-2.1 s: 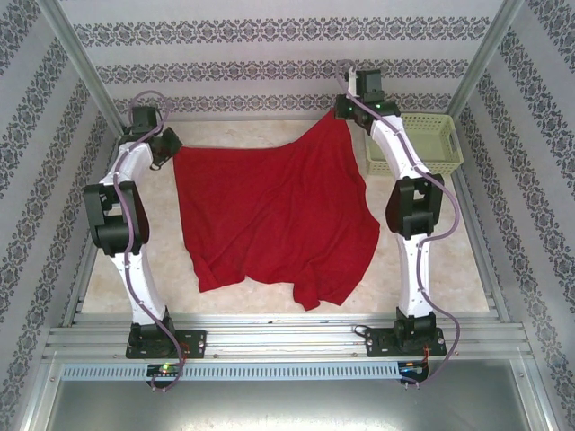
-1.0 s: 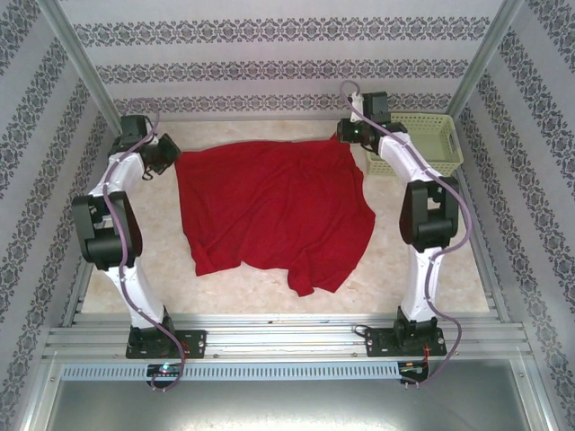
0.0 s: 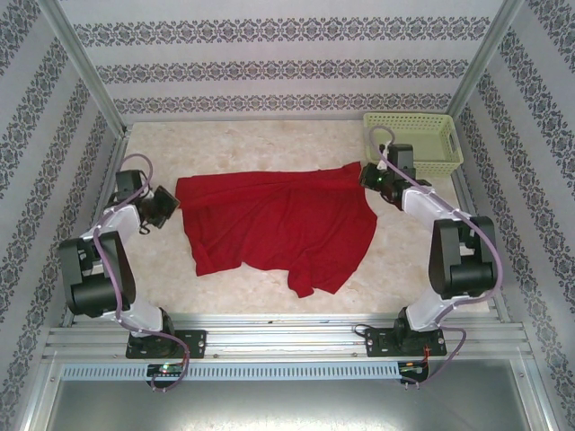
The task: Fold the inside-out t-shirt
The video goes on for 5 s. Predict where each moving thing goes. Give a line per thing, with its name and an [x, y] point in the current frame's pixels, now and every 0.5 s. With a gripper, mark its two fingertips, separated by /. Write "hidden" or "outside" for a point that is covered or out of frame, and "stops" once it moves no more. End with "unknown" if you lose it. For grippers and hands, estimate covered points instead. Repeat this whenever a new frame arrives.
red t-shirt: [279, 223] [280, 226] [280, 228] [279, 229] [279, 229] [279, 229] [279, 229] [279, 229] [281, 226] [291, 213] [300, 199]
robot's left gripper: [176, 205]/[176, 205] [156, 178]/[156, 178] [165, 240]/[165, 240] [167, 244]/[167, 244] [167, 243]/[167, 243] [167, 243]/[167, 243] [166, 240]/[166, 240] [166, 240]/[166, 240] [166, 240]/[166, 240] [165, 238]/[165, 238] [163, 221]/[163, 221]
robot's right gripper: [364, 174]/[364, 174] [374, 155]/[375, 156] [367, 235]/[372, 239] [375, 216]/[386, 227] [366, 231]/[373, 240] [373, 218]/[373, 219] [375, 218]/[382, 224] [369, 232]/[377, 239] [366, 231]/[374, 240] [372, 224]/[373, 226] [386, 191]/[386, 191]

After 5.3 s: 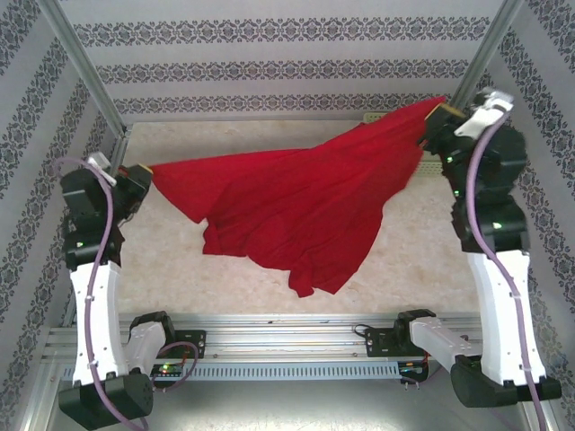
red t-shirt: [305, 191] [307, 174] [284, 176] [272, 217] [270, 214] [269, 210] [268, 209] [271, 217] [274, 224] stops
robot's left gripper: [148, 170]/[148, 170] [48, 127]/[48, 127] [70, 96]/[70, 96] [142, 140]/[142, 140] [155, 141]/[155, 141] [157, 135]/[157, 135] [161, 150]/[161, 150] [161, 179]/[161, 179] [168, 216]/[170, 212] [177, 200]/[186, 191] [191, 196]/[201, 186]
robot's right gripper: [438, 108]/[438, 108] [529, 60]/[529, 60] [500, 6]/[500, 6] [354, 87]/[354, 87] [337, 88]/[337, 88] [346, 86]/[346, 86] [349, 114]/[349, 114] [358, 148]/[358, 148] [359, 186]/[362, 187] [341, 157]/[356, 162] [326, 163]/[340, 169]

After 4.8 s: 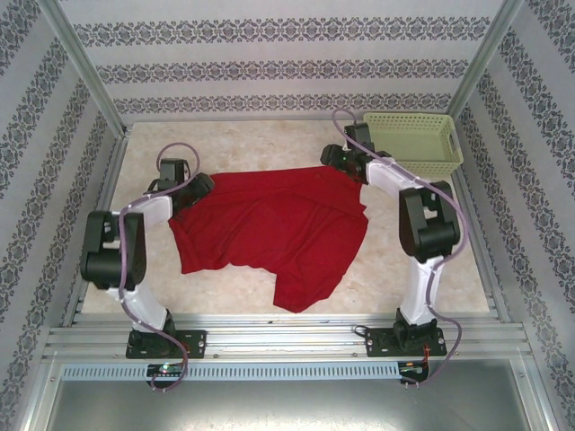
red t-shirt: [274, 224] [272, 224] [273, 224] [273, 224] [282, 211] [285, 209] [286, 208] [288, 206] stops
robot's left gripper: [196, 193]/[208, 184] [185, 195]/[195, 183] [179, 201]/[198, 185] [187, 264]/[205, 253] [199, 239]/[211, 232] [206, 248]/[217, 245] [205, 253]/[216, 251] [209, 254]/[212, 254] [199, 248]/[199, 248] [185, 244]/[185, 244] [206, 252]/[206, 251]
robot's right gripper: [327, 156]/[342, 162] [337, 163]/[349, 171] [337, 170]/[354, 177] [313, 244]/[332, 248] [335, 209]/[348, 218] [331, 219]/[348, 226] [313, 235]/[330, 238] [308, 237]/[325, 241] [325, 223]/[339, 230] [335, 217]/[348, 224] [345, 223]/[364, 231]

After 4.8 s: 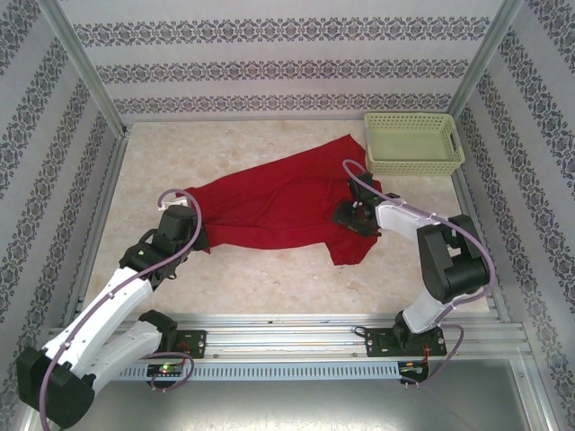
red t-shirt: [292, 204] [288, 206] [286, 208] [286, 207] [287, 207] [287, 207] [287, 207] [287, 207] [287, 207] [289, 208] [298, 215]
robot's left gripper: [198, 228]/[198, 228] [198, 270]/[199, 270] [193, 271]/[193, 271] [186, 261]/[186, 261] [186, 256]/[186, 255] [185, 254]/[185, 254] [186, 254]/[187, 254] [187, 252]/[187, 251] [187, 252]/[187, 252] [186, 251]/[187, 250] [193, 267]/[194, 267]
robot's right gripper: [338, 219]/[354, 227] [360, 250]/[375, 258] [356, 259]/[364, 263] [369, 240]/[369, 240] [347, 236]/[347, 236] [330, 222]/[345, 219] [343, 246]/[358, 247] [345, 242]/[355, 244] [349, 239]/[355, 240] [367, 231]/[367, 231] [415, 254]/[415, 254]

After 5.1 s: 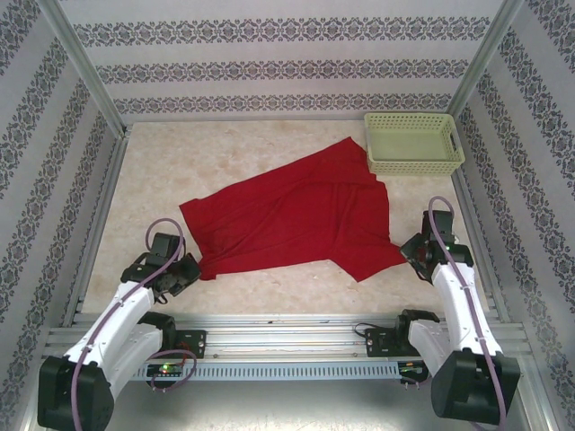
red t-shirt: [300, 218] [300, 218] [301, 218] [305, 215] [302, 222] [300, 220] [304, 216] [295, 209] [290, 206] stops
robot's left gripper: [196, 273]/[196, 273] [200, 288]/[211, 283] [205, 280]/[205, 280] [214, 264]/[214, 264] [212, 302]/[212, 302] [241, 304]/[241, 304] [238, 274]/[238, 274] [208, 259]/[208, 259] [202, 255]/[202, 255] [196, 257]/[196, 256] [187, 238]/[199, 231]
robot's right gripper: [414, 256]/[414, 256] [409, 251]/[409, 251] [413, 250]/[413, 250] [417, 238]/[417, 238] [425, 239]/[425, 239] [429, 231]/[429, 231] [423, 203]/[423, 203] [382, 148]/[382, 148] [360, 133]/[360, 133] [355, 140]/[357, 141] [347, 151]/[365, 154]

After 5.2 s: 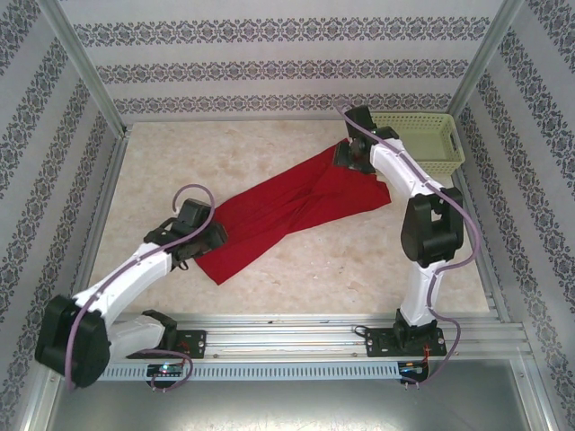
robot's left gripper: [208, 240]/[220, 235] [200, 253]/[210, 246] [197, 240]/[212, 233] [200, 270]/[211, 265] [187, 263]/[188, 262] [177, 249]/[185, 243] [192, 246]/[193, 245] [187, 214]/[187, 214] [175, 237]/[186, 229] [190, 255]/[203, 248] [193, 256]/[193, 256]
robot's right gripper: [342, 162]/[359, 166] [345, 194]/[361, 200] [348, 196]/[365, 201] [352, 210]/[369, 215] [363, 207]/[374, 210] [363, 203]/[376, 208] [360, 203]/[374, 207] [363, 208]/[377, 212] [367, 208]/[380, 212] [356, 206]/[370, 210] [359, 205]/[366, 207]

